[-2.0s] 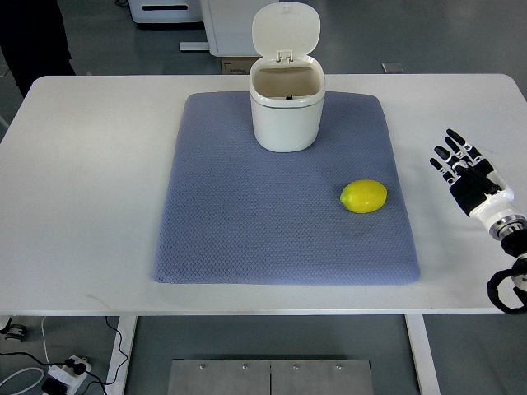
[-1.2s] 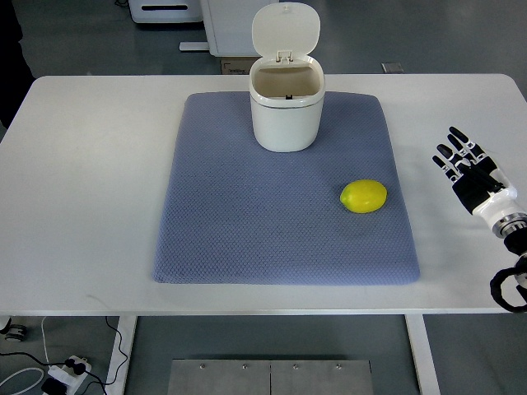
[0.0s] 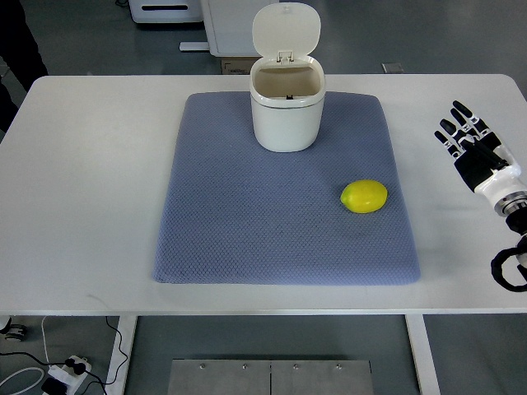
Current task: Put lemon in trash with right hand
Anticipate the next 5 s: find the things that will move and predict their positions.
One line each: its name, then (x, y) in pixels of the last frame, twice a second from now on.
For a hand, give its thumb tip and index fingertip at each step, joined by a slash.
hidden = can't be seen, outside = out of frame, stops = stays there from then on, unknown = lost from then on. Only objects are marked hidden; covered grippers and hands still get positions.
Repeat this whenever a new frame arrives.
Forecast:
black and white robot hand: (462, 142)/(455, 102) (468, 135)/(459, 93) (454, 118)/(460, 79) (423, 144)/(423, 103) (398, 177)/(393, 132) (389, 194)/(382, 149) (380, 200)/(372, 155) (368, 210)/(361, 167) (363, 215)/(355, 172) (363, 212)/(356, 173) (363, 206)/(357, 173)

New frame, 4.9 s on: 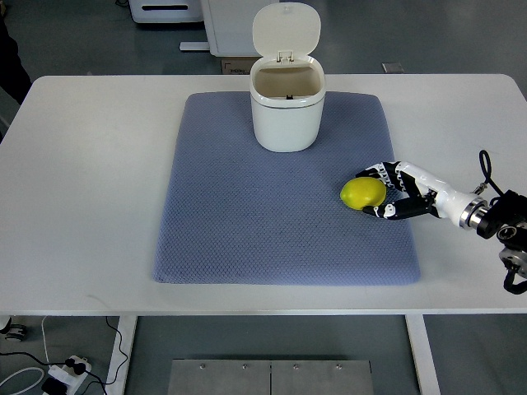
yellow lemon: (363, 193) (364, 170) (384, 114) (374, 62) (341, 51) (314, 43) (292, 49) (294, 66) (295, 71) hidden hidden
black and white robot hand: (363, 209)/(357, 176) (363, 185)/(357, 153) (382, 129)/(377, 96) (371, 78)/(367, 43) (337, 67)/(332, 32) (310, 59)/(306, 24) (288, 65)/(285, 31) (291, 81)/(287, 49) (294, 83)/(287, 51) (306, 88)/(300, 46) (350, 88)/(352, 47)

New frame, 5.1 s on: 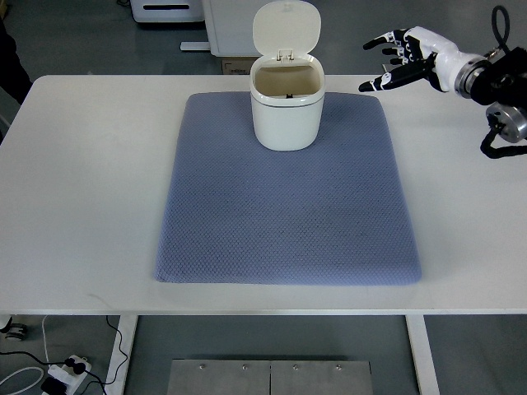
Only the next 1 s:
black and white robot hand: (360, 88)/(364, 48) (387, 92)/(400, 62) (402, 113)/(417, 94)

